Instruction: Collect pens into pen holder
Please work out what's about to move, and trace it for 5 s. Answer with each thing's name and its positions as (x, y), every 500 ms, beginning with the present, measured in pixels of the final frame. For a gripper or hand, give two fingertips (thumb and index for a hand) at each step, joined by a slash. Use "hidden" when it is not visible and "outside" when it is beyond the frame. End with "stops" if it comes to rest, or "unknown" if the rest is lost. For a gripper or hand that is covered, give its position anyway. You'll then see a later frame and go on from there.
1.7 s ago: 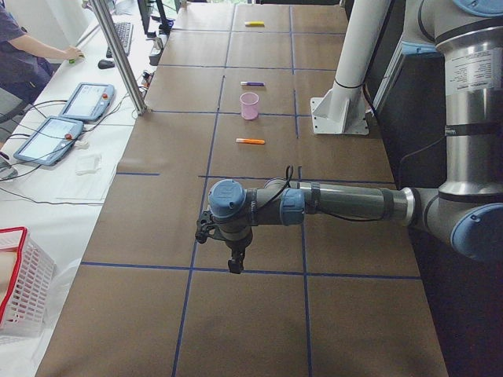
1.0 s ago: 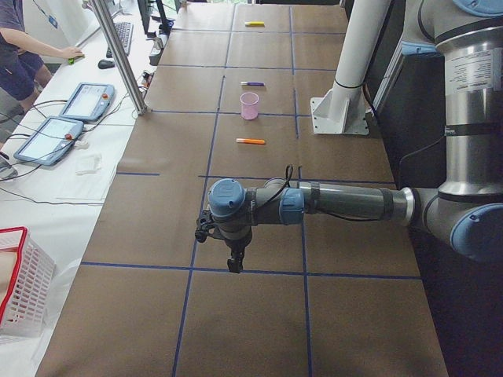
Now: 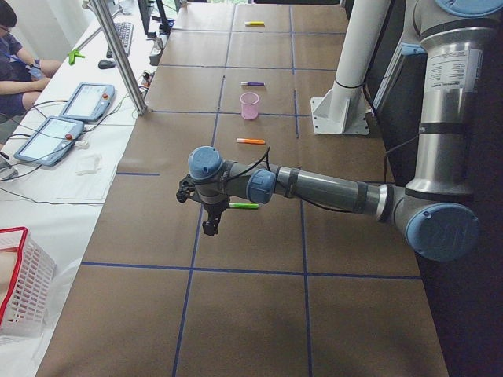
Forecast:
green pen: (242, 206) (242, 206) (242, 206) (242, 206) (242, 206) (242, 206) (237, 196) (232, 186) (223, 162) (211, 130) (224, 101)
hand on the right: (49, 79)/(52, 82) (46, 76)/(50, 81) (50, 70)/(54, 74) (58, 61)/(62, 66) (63, 58)/(66, 62) (64, 57)/(68, 60) outside outside outside outside outside
robot's left gripper: (215, 233)/(226, 210) (223, 223)/(227, 202) (231, 222)/(234, 203) (238, 215)/(240, 198) (239, 211)/(242, 198) (240, 209)/(241, 201) (240, 206)/(241, 201) (233, 193)/(233, 190) (214, 163)/(214, 159) (211, 122)/(211, 118) (226, 91)/(227, 88)

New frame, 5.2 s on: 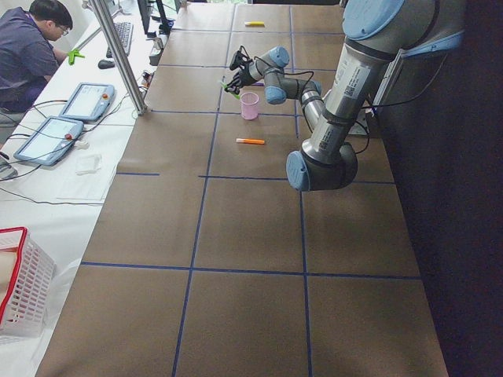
green pen: (229, 90) (244, 88) (246, 96) (249, 104) hidden hidden hidden hidden hidden hidden hidden
robot's left gripper: (231, 87)/(232, 84) (241, 88)/(242, 86) (242, 89)/(245, 82) (245, 84)/(252, 71) (243, 102)/(249, 89) (245, 112)/(252, 99) stops
robot's right gripper: (253, 3)/outside (253, 3)/outside (253, 3)/outside (253, 3)/outside (254, 4)/outside (249, 12)/(247, 6) (248, 19)/(247, 13) (250, 22)/(249, 17) (251, 23)/(251, 19) stops

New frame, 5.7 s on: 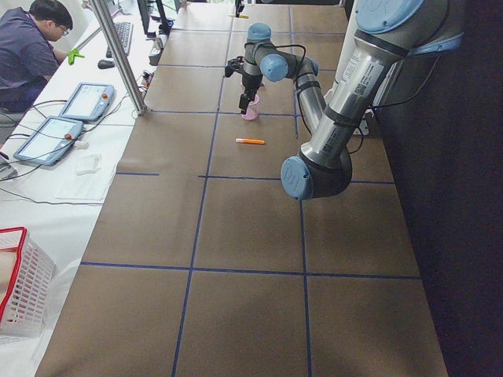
yellow pen: (239, 16) (234, 25) (230, 34) (226, 42) hidden hidden hidden hidden hidden hidden hidden
robot's left gripper: (244, 114)/(252, 102) (235, 126)/(246, 114) (236, 141)/(245, 127) (240, 142)/(245, 127) (240, 141)/(245, 126) (241, 140)/(245, 125) (241, 140)/(244, 125) (241, 140)/(244, 125) (241, 140)/(245, 125) (249, 135)/(251, 120) (255, 135)/(256, 122)
robot's right gripper: (236, 16)/(235, 15) (229, 10)/(228, 9) (225, 21)/(225, 21) (225, 46)/(225, 45) (235, 70)/(235, 69) (239, 81)/(239, 79) (240, 85)/(240, 83) (243, 90)/(242, 88) (244, 91)/(244, 86) (239, 87)/(240, 80) (230, 74)/(231, 65)

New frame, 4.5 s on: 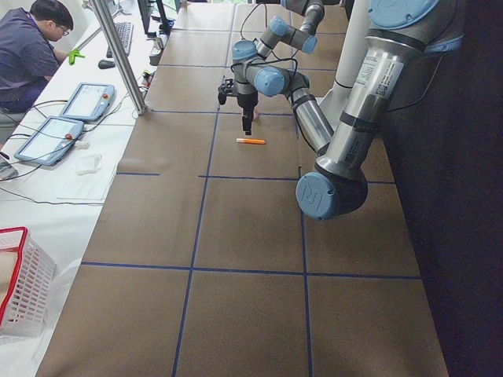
orange pen: (251, 141) (251, 141) (251, 141) (251, 141) (251, 141) (251, 141) (251, 141) (251, 141) (247, 134) (243, 127) (239, 119)
robot's left gripper: (249, 135)/(251, 120) (254, 136)/(256, 122) (251, 139)/(251, 126) (246, 142)/(245, 132) (247, 144)/(246, 135) (249, 145)/(249, 137) (250, 146)/(250, 139) (251, 146)/(250, 140) (251, 144)/(251, 141) (248, 138)/(248, 135) (235, 111)/(236, 108)
robot's right gripper: (238, 87)/(239, 79) (229, 73)/(231, 65) (225, 53)/(224, 44) (227, 46)/(224, 38) stops

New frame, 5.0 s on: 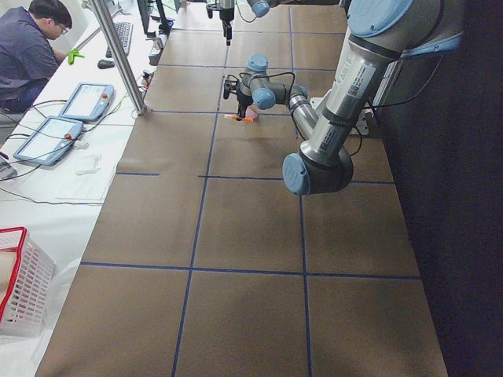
orange pen: (239, 119) (239, 105) (240, 90) (243, 91) (249, 100) stops
robot's left gripper: (235, 110)/(235, 107) (232, 89)/(233, 86) (239, 87)/(240, 85) (240, 91)/(242, 88) (240, 88)/(249, 77) (242, 92)/(250, 79) (239, 109)/(246, 96) (232, 123)/(242, 110) stops
robot's right gripper: (228, 45)/(226, 37) (228, 45)/(226, 37) (228, 45)/(225, 37) (228, 45)/(225, 37) (228, 45)/(225, 37) (228, 45)/(225, 37) (229, 47)/(227, 38) (231, 59)/(230, 50) (236, 75)/(236, 66) (240, 82)/(240, 74) (245, 86)/(245, 80)

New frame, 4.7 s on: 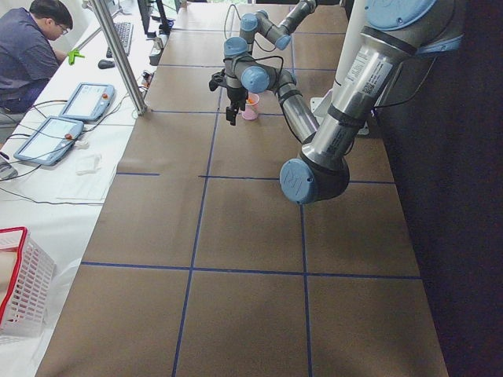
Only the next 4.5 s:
robot's right gripper: (242, 84)/(242, 77) (246, 87)/(245, 81) (247, 86)/(247, 83) (247, 85)/(247, 83) (239, 76)/(239, 74) (230, 67)/(231, 66) (236, 72)/(237, 72) (240, 80)/(241, 79) (242, 83)/(243, 82) (243, 86)/(246, 83)

